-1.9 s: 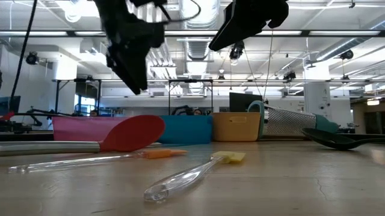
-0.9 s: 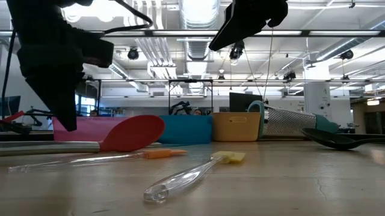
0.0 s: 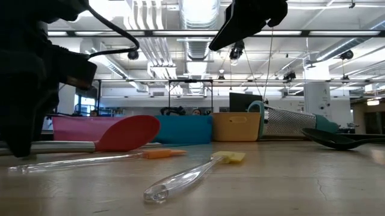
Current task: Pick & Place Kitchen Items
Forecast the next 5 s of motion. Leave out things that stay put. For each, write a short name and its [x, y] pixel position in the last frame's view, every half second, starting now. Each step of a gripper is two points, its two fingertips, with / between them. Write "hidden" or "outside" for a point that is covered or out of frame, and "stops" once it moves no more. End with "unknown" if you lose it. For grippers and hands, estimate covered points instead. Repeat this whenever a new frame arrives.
red spoon with steel shaft: [62, 144] [64, 140] [94, 107] [106, 95] [96, 94] [84, 102] [78, 115] [82, 122] stops
robot's left gripper: [30, 160]/[22, 164] [33, 159]/[31, 160] [95, 105]/[94, 107] [110, 96]/[110, 99] [91, 89]/[91, 91] [83, 105]/[84, 106] [81, 119]/[82, 120] [70, 109]/[74, 113] [73, 91]/[79, 91] [114, 64]/[115, 55] [113, 41]/[106, 29]
robot's right gripper: [214, 49]/[212, 48] [214, 49]/[212, 49] [214, 48]/[211, 48] [214, 49]/[212, 49] [214, 49]/[212, 49] [214, 49]/[211, 48] [214, 49]/[211, 48] [214, 49]/[211, 48] [214, 49]/[211, 48] [220, 40]/[214, 45] [242, 29]/[225, 32]

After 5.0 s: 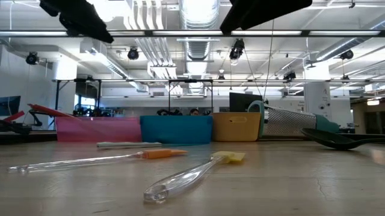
yellow brush with clear handle: [196, 173] [196, 173] [196, 173] [196, 173] [194, 162] [192, 151] [190, 140] [206, 81] [219, 30] [217, 29] [215, 26]
robot's left gripper: [113, 41]/[106, 29] [127, 24]/[124, 14] [127, 30]/[125, 21] [126, 32]/[125, 23] [125, 35]/[123, 27] [125, 36]/[123, 28] [125, 36]/[123, 28] [132, 39]/[133, 31] [167, 40]/[168, 24] [185, 44]/[180, 21] [193, 58]/[192, 35]
robot's right gripper: [242, 29]/[225, 32] [231, 30]/[223, 36] [237, 78]/[223, 75] [250, 108]/[231, 107] [246, 158]/[225, 150] [234, 168]/[224, 163] [252, 149]/[252, 148] [261, 68]/[260, 67] [243, 16]/[243, 15] [239, 11]/[239, 10] [238, 8]/[237, 7]

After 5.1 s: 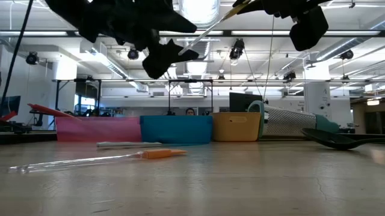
robot's left gripper: [197, 57]/[194, 31] [212, 59]/[208, 30] [208, 37]/[208, 34] [208, 40]/[207, 38] [213, 41]/[213, 39] [219, 32]/[219, 31] [220, 31]/[220, 30] [220, 31]/[220, 30] [219, 34]/[219, 32] [220, 30]/[220, 29] [221, 29]/[220, 26]
robot's right gripper: [238, 8]/[237, 7] [238, 8]/[237, 7] [238, 7]/[237, 6] outside outside [301, 13]/[299, 14] [279, 21]/[279, 28] [255, 19]/[254, 30] [230, 7]/[232, 17] [219, 12]/[221, 21] [213, 10]/[213, 10]

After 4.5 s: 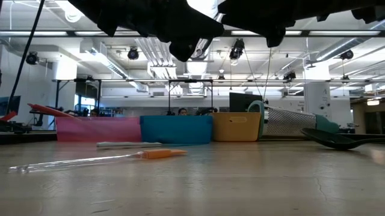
yellow brush with clear handle: [217, 20] [219, 28] [221, 36] [224, 44] [226, 82] [223, 104] [227, 116] [226, 121] [228, 124] hidden hidden
robot's left gripper: [220, 30]/[220, 29] [221, 29]/[220, 26] [187, 38]/[186, 31] [155, 26]/[157, 22] [155, 28]/[156, 24] [154, 29]/[156, 25] stops
robot's right gripper: [219, 12]/[221, 21] [213, 10]/[213, 10] [221, 9]/[221, 9] [218, 54]/[218, 54] [226, 84]/[226, 84] [228, 111]/[228, 111] [235, 123]/[235, 123] [231, 126]/[231, 126] [228, 128]/[229, 128] [228, 122]/[232, 121] [218, 114]/[223, 114]

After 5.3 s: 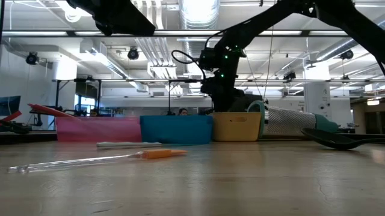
black serving spoon: [363, 141] [363, 141] [363, 141] [363, 141] [363, 141] [363, 141] [363, 141] [366, 141] [364, 135] [334, 104] [305, 72]
robot's left gripper: [152, 34]/[154, 30] [152, 34]/[154, 30] [152, 34]/[154, 30] [152, 34]/[154, 30] [151, 37]/[152, 33] [150, 38]/[152, 34] [149, 40]/[151, 37] [148, 44]/[149, 41] stops
robot's right gripper: [217, 115]/[221, 115] [233, 122]/[235, 121] [235, 94]/[236, 94] [251, 39]/[252, 40] [296, 18]/[296, 20] [375, 83]/[375, 82] [381, 116]/[382, 111] [373, 140]/[375, 135] [378, 152]/[378, 149] [347, 135]/[347, 135] [269, 63]/[269, 63]

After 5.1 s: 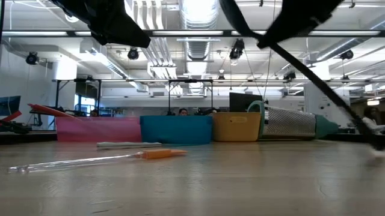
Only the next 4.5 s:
black serving spoon: [299, 66] [278, 43] [260, 20] [259, 20] [257, 22] [251, 25] [248, 25] [250, 25] [248, 28] [247, 29]
robot's left gripper: [148, 45]/[149, 42] [154, 38]/[156, 34] [196, 35]/[201, 31] [230, 43]/[239, 41] [247, 36]/[256, 32] [247, 40]/[256, 36] [250, 38]/[257, 35] [256, 36]/[257, 35] [247, 45]/[264, 36] [254, 45]/[271, 37]
robot's right gripper: [259, 48]/[260, 48] [255, 10]/[258, 10] [246, 4]/[249, 4] [241, 2]/[244, 2] [238, 0]/[241, 0] [223, 1]/[225, 1] [220, 1]/[222, 1] [218, 3]/[220, 3] [215, 2]/[217, 2] [211, 1]/[212, 2]

